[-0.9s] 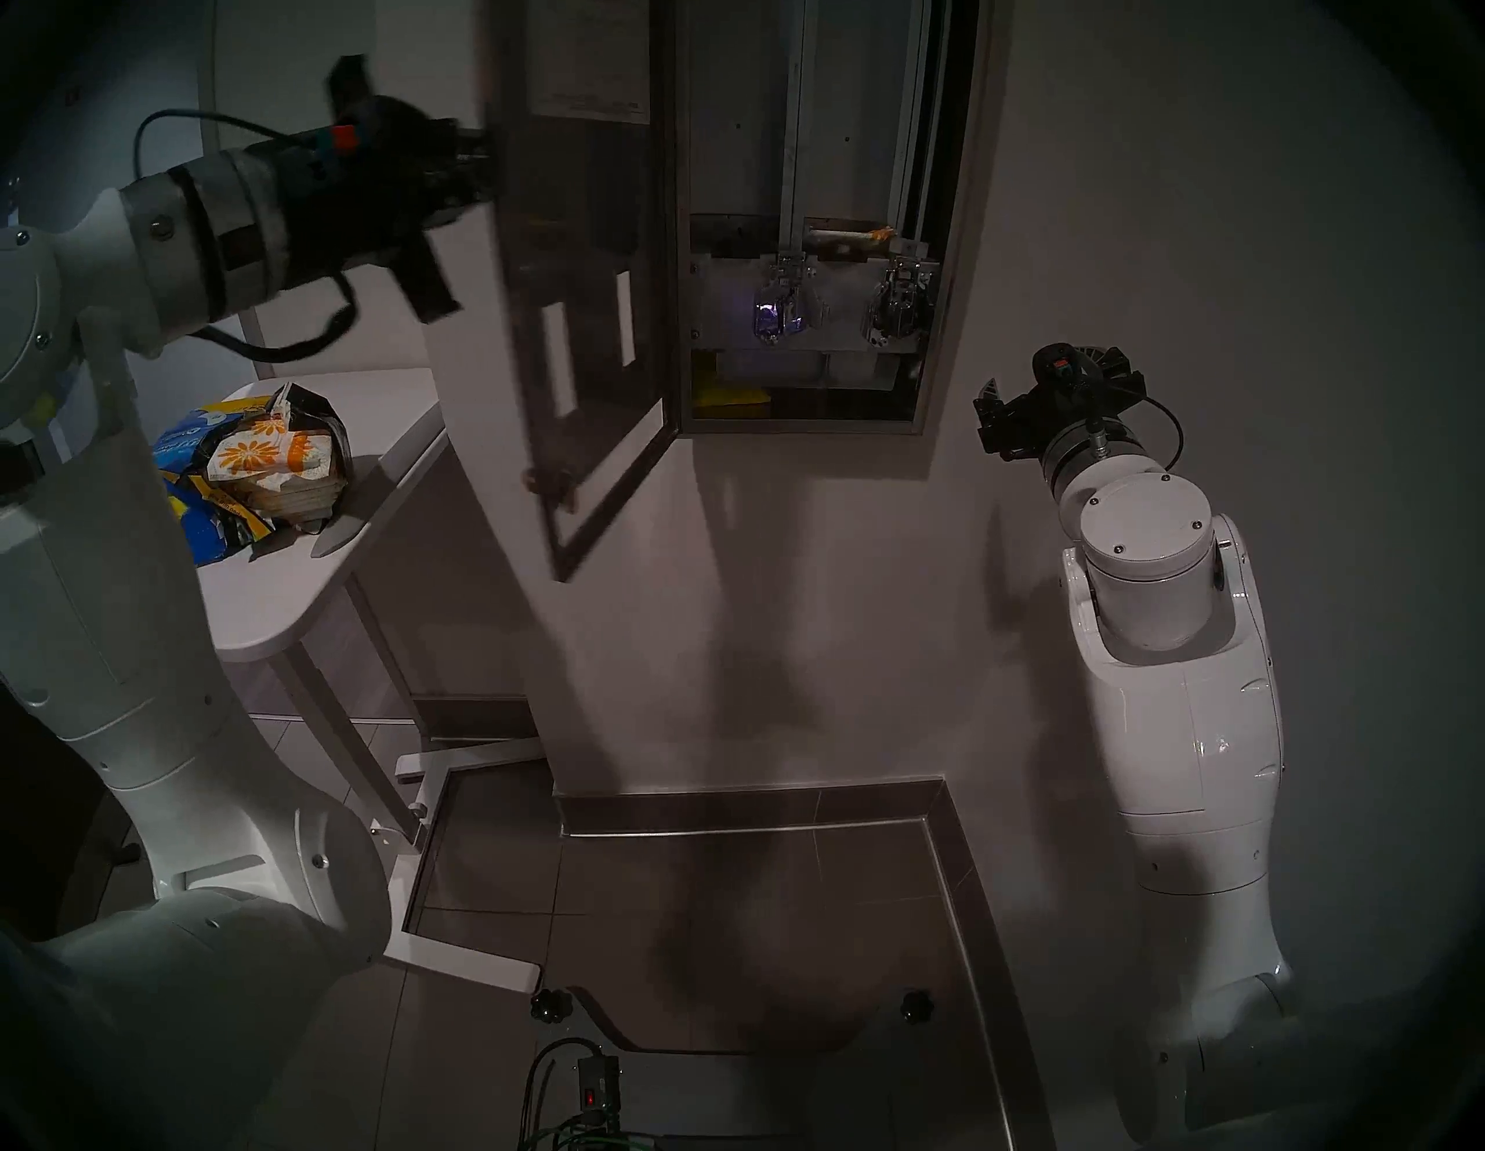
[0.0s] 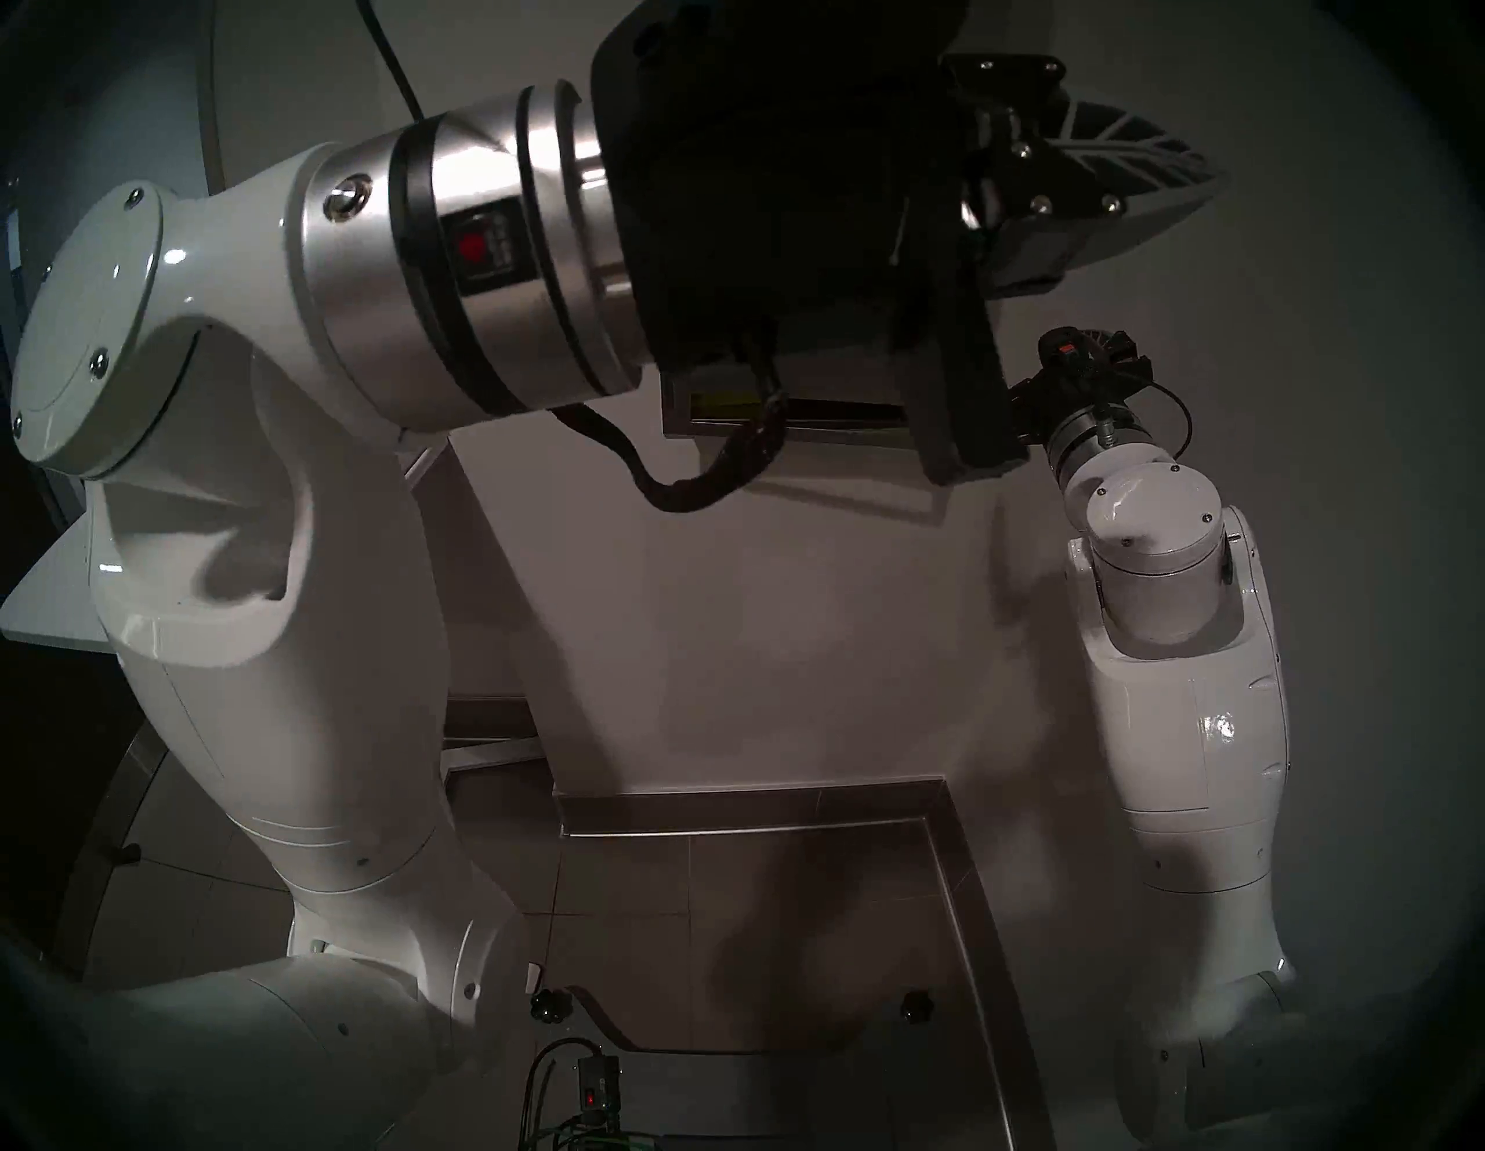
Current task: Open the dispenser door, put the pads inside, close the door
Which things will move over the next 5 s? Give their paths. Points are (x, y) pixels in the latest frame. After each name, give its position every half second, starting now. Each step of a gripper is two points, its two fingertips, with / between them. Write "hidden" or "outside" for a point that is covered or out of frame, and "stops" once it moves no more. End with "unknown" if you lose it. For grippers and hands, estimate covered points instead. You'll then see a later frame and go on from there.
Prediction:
robot's left gripper: (1102, 178)/(1106, 187) (1097, 139)/(1102, 146) (1030, 144)/(1034, 151) (839, 204)/(843, 210) (788, 283)/(791, 288) (767, 292)/(770, 296) (753, 245)/(756, 249) (770, 216)/(773, 220) (792, 184)/(794, 187) (803, 175)/(805, 179) (818, 184)/(820, 187)

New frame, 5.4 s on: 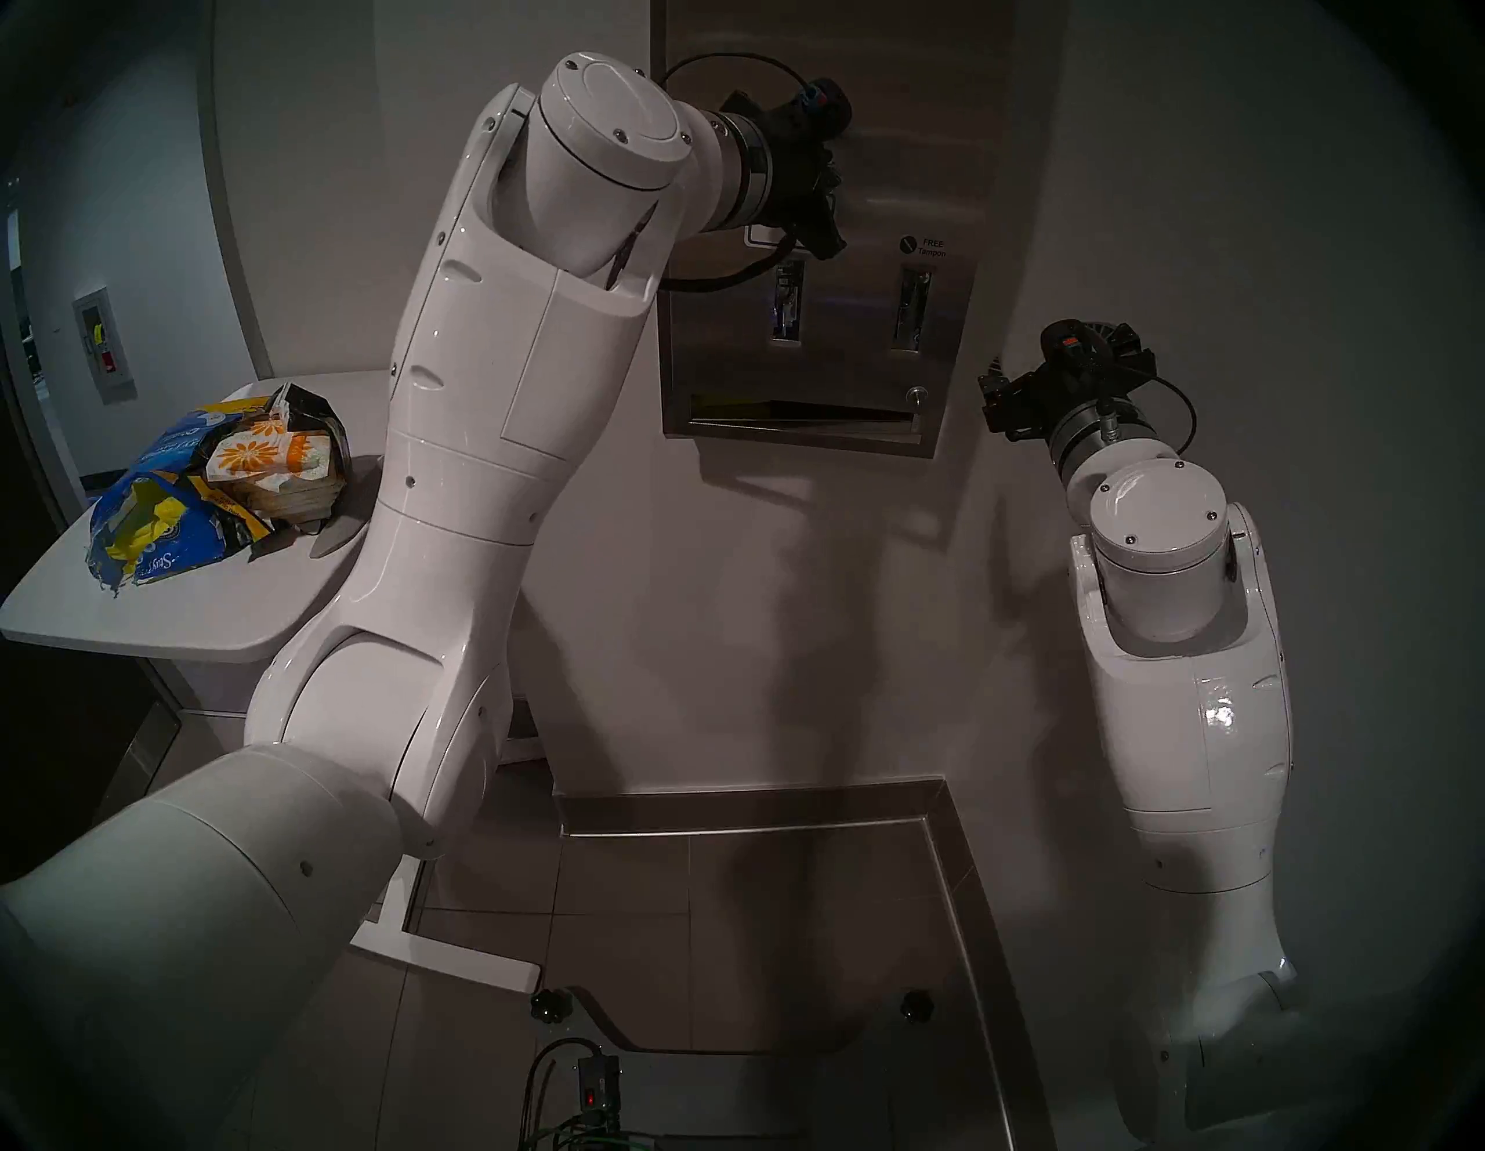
robot's left gripper: (823, 164)/(825, 167) (831, 146)/(832, 149) (848, 122)/(850, 125) (853, 125)/(854, 128) (855, 103)/(857, 106) (860, 43)/(862, 46) outside outside (625, 21)/(628, 24) (626, 131)/(629, 134) (675, 275)/(677, 278)

